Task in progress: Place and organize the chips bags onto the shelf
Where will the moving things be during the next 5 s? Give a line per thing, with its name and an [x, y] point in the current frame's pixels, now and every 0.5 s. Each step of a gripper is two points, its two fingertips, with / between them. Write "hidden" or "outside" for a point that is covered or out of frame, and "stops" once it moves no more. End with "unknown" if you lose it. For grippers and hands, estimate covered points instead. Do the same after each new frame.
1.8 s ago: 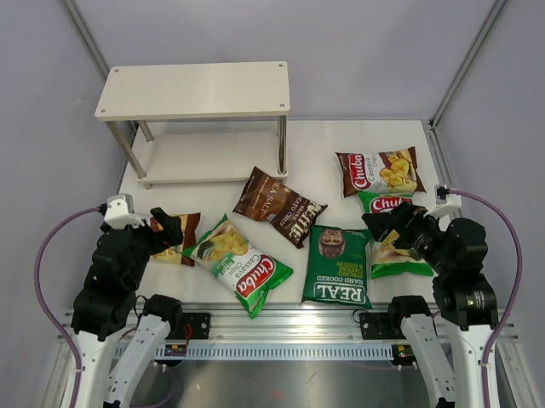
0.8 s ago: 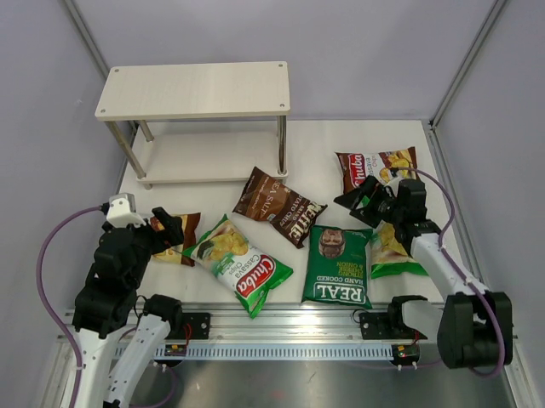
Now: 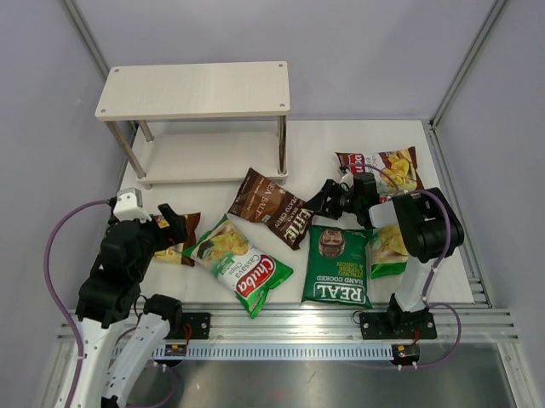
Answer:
brown sea salt chips bag: [272, 208] [276, 208] [292, 207] [302, 210] [302, 222] [302, 234] [299, 238] [297, 232] [288, 231] [286, 211] [283, 212]
robot's left gripper: [151, 225]/[184, 217] [152, 225]/[184, 217] [183, 216]/[212, 217] [240, 208]/[250, 215] [259, 221]/[259, 242] [269, 228]/[260, 259] [273, 223]/[267, 239] [259, 230]/[259, 233] [253, 216]/[253, 217] [251, 206]/[251, 206] [247, 203]/[247, 203]
robot's right gripper: [304, 206]/[313, 211] [306, 201]/[306, 201] [310, 188]/[310, 188] [323, 202]/[323, 202] [327, 214]/[327, 214] [339, 225]/[339, 224] [339, 228]/[339, 228] [331, 203]/[338, 173] [340, 218]/[356, 192] [342, 224]/[360, 201] [333, 229]/[339, 213]

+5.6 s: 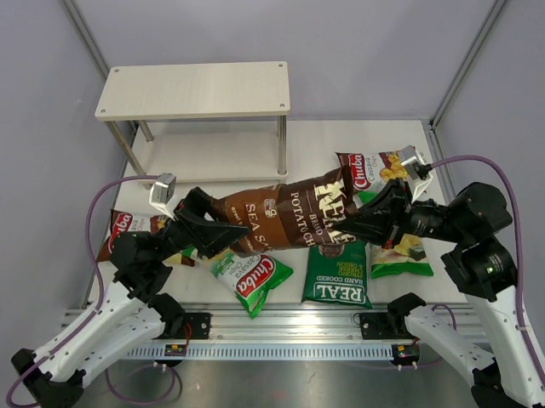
brown sea salt chips bag: [279, 214] [257, 169] [211, 121] [142, 83] [133, 80] stops
robot's left gripper: [254, 211]/[250, 226] [252, 212]/[252, 214] [195, 129]/[196, 128] [124, 95]/[123, 94] [117, 92]/[116, 88] [119, 95]/[117, 86] [115, 109]/[112, 78] [79, 110]/[86, 74] [112, 207]/[128, 178] [145, 263]/[155, 234] [153, 263]/[160, 235]
robot's right gripper: [335, 223]/[335, 221] [339, 218]/[343, 192] [356, 194]/[380, 181] [347, 199]/[371, 188] [341, 202]/[363, 190] [336, 202]/[358, 191] [333, 198]/[356, 189] [321, 195]/[344, 191] [311, 199]/[330, 197] [308, 203]/[325, 201] [308, 205]/[325, 201]

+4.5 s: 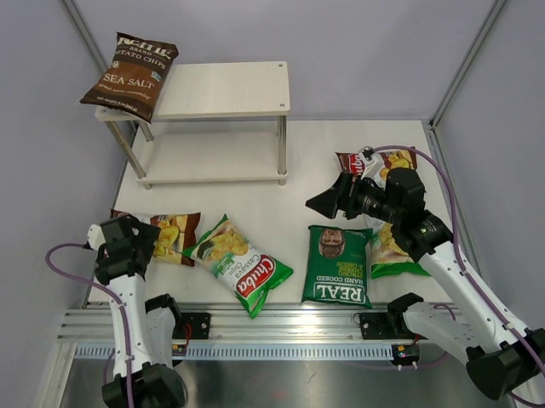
brown Chuba cassava chips bag: [151, 237] [151, 237] [142, 243] [153, 227] [171, 206] [215, 205] [265, 223] [279, 217] [294, 194] [310, 165] [321, 143]
robot's left gripper: [144, 263]/[154, 233] [152, 264]/[159, 236] [149, 244]/[150, 237] [139, 238]/[141, 230] [169, 215]/[173, 211] [211, 217]/[214, 217] [256, 232]/[257, 235] [267, 227]/[268, 232] [257, 198]/[268, 213] [245, 182]/[249, 191] [275, 189]/[272, 211]
robot's right gripper: [308, 202]/[325, 200] [308, 205]/[325, 201] [308, 206]/[325, 202] [308, 206]/[325, 202] [302, 202]/[314, 200] [282, 201]/[292, 202] [281, 200]/[291, 200] [291, 197]/[295, 195] [307, 185]/[310, 182] [332, 159]/[333, 156] [351, 143]/[349, 139]

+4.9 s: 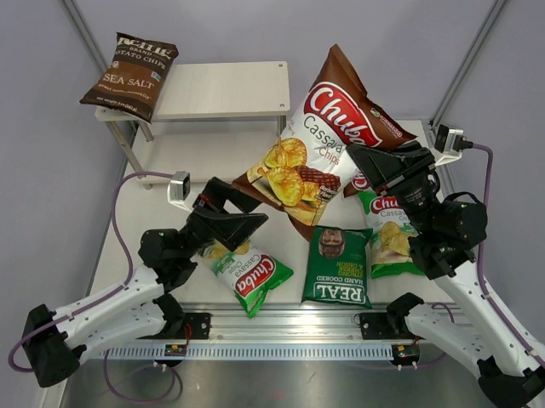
brown Chuba cassava chips bag: [322, 143] [318, 144] [314, 153] [299, 147] [231, 92] [201, 81] [198, 73] [197, 72] [194, 77] stops
robot's left gripper: [270, 190]/[266, 213] [289, 181]/[286, 207] [283, 180]/[282, 204] [278, 183]/[280, 190] [214, 115]/[218, 109] [193, 104]/[197, 93] [190, 97]/[194, 85] [186, 95]/[190, 83] [178, 111]/[189, 82] [165, 118]/[179, 88] [163, 167]/[187, 155]
robot's right gripper: [351, 144]/[349, 140] [349, 143]/[345, 140] [344, 154]/[342, 150] [346, 163]/[345, 155] [377, 163]/[391, 171] [383, 170]/[398, 179] [385, 173]/[400, 182] [387, 174]/[402, 183] [379, 174]/[396, 183] [322, 171]/[349, 178] [377, 156]/[400, 174]

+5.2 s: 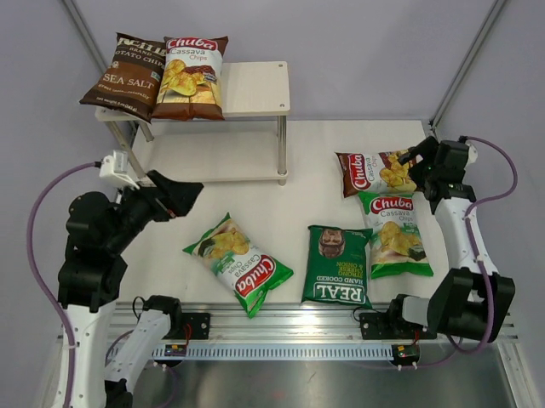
brown Chuba cassava chips bag: [380, 172] [379, 172] [377, 171] [374, 169] [373, 154] [377, 152] [362, 150] [355, 153] [358, 159] [359, 156] [367, 151]
robot's left gripper: [177, 187]/[201, 183] [194, 229]/[217, 238] [198, 231]/[220, 242] [199, 231]/[221, 243] [199, 230]/[222, 240] [212, 224]/[230, 227] [241, 219]/[251, 215] [278, 215]/[281, 211] [325, 197]/[320, 200] [338, 209]/[334, 214] [353, 197]/[349, 206]
robot's right gripper: [400, 158]/[418, 180] [419, 171]/[429, 195] [407, 170]/[412, 187] [405, 175]/[405, 175] [398, 146]/[398, 146] [401, 136]/[402, 136] [392, 134]/[392, 134] [387, 137]/[387, 138] [389, 142]/[389, 142] [394, 134]/[394, 134] [400, 135]/[400, 135]

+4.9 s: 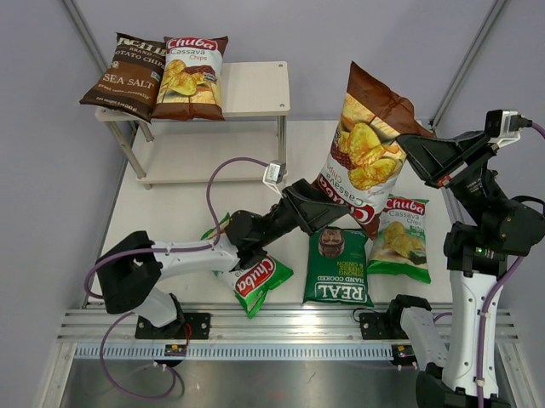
brown Chuba cassava chips bag: [367, 150] [364, 153] [348, 149] [351, 148] [333, 145] [297, 109] [257, 69] [251, 72] [252, 70] stops
robot's left gripper: [352, 197]/[348, 205] [347, 193]/[344, 209] [317, 185]/[315, 204] [319, 182]/[320, 190] [303, 180]/[306, 182] [276, 146]/[282, 142] [248, 99]/[253, 91] [249, 95]/[252, 86] [251, 92]/[254, 82] [251, 105]/[260, 75] [254, 100]/[265, 69]
robot's right gripper: [400, 134]/[400, 134] [401, 139]/[401, 139] [396, 142]/[396, 142] [397, 153]/[397, 152] [399, 150]/[403, 150] [402, 157]/[418, 164] [399, 162]/[414, 171] [393, 162]/[406, 171] [389, 163]/[403, 172] stops

